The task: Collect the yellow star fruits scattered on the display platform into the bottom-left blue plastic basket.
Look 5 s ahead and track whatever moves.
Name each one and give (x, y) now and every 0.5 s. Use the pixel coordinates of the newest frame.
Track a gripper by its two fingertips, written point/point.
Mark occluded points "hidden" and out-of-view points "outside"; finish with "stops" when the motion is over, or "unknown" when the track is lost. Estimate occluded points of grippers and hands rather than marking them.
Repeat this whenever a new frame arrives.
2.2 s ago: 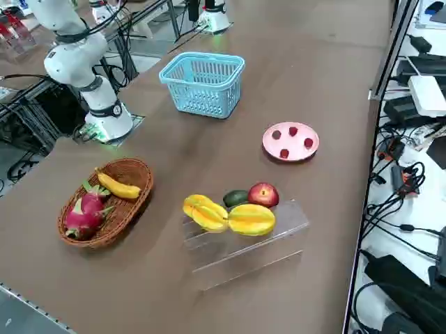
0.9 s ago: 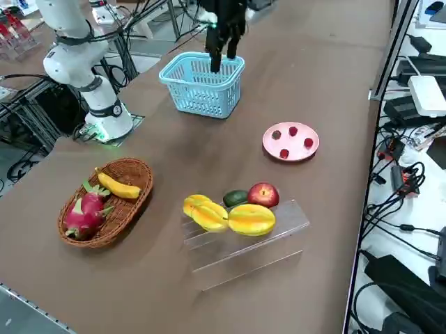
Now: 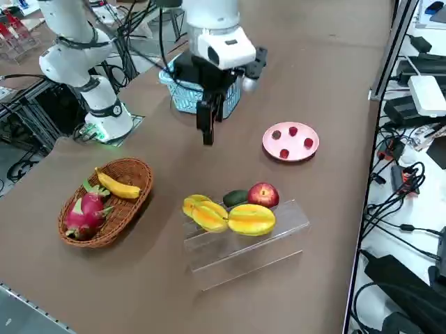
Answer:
large yellow star fruit: (252, 220) (252, 220) (252, 220) (252, 220) (252, 220) (252, 220) (252, 216) (252, 209) (252, 202) (246, 140) (240, 78)
gripper: (209, 144)/(219, 121) (205, 185)/(212, 158) (216, 215)/(222, 186) (241, 218)/(243, 189) (246, 231)/(248, 202) (248, 230)/(250, 203) (252, 222)/(253, 210) (255, 218)/(256, 211) (252, 200)/(253, 193) (246, 131)/(249, 125) (243, 61)/(246, 58)

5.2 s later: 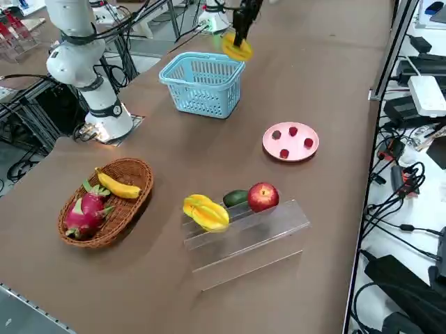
large yellow star fruit: (237, 47) (221, 55) (205, 63) (201, 95) (201, 95) hidden hidden hidden hidden hidden hidden
gripper: (239, 44)/(242, 41) (221, 44)/(224, 42) (206, 59)/(209, 57) (202, 58)/(212, 51) (213, 55)/(228, 42) (211, 117)/(227, 97) (216, 188)/(231, 166) (193, 216)/(212, 192) (183, 223)/(202, 198) (192, 223)/(210, 199) (194, 225)/(210, 202)

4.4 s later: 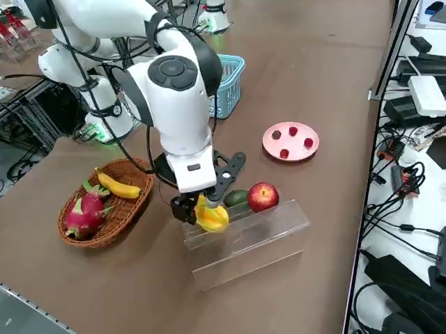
yellow star fruit: (210, 216) (210, 216) (211, 216) (212, 205) (215, 181) (217, 157) (227, 105) (228, 90) (225, 90) (222, 90) (216, 93)
gripper: (191, 222)/(209, 198) (193, 225)/(210, 201) (199, 221)/(213, 201) (205, 221)/(212, 210) (211, 213)/(215, 207) (213, 169)/(217, 163) (228, 100)/(233, 96) (223, 60)/(226, 58) (206, 46)/(209, 44) (199, 48)/(210, 43) (205, 62)/(223, 52)

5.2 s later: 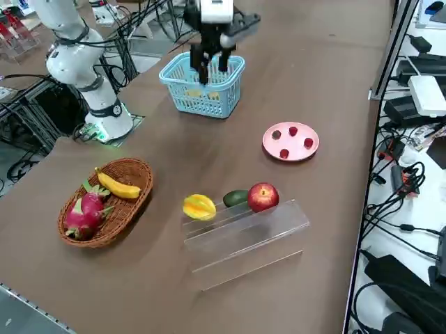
small yellow star fruit: (199, 207) (199, 207) (199, 207) (199, 207) (199, 208) (199, 208) (202, 200) (206, 184) (207, 136) (208, 88) (208, 56)
gripper: (204, 87)/(224, 74) (196, 174)/(212, 153) (179, 208)/(194, 186) (179, 211)/(194, 188) (183, 213)/(197, 191) (185, 214)/(197, 196) (191, 207)/(194, 201) (198, 183)/(201, 177) (207, 105)/(210, 101) (216, 45)/(219, 42) (202, 51)/(205, 49)

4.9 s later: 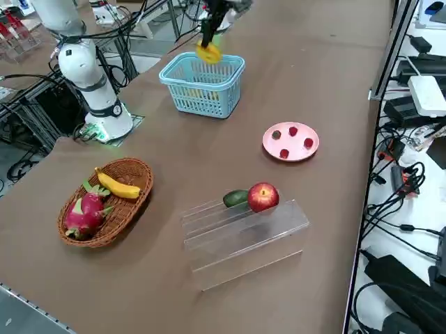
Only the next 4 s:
small yellow star fruit: (208, 52) (206, 69) (204, 86) (202, 103) stops
gripper: (206, 45)/(208, 43) (197, 57)/(204, 51) (206, 35)/(222, 25) (186, 22)/(206, 11) (173, 11)/outside (183, 14)/(199, 3) (188, 17)/(204, 6) (194, 13)/(208, 3) (193, 16)/(208, 5)

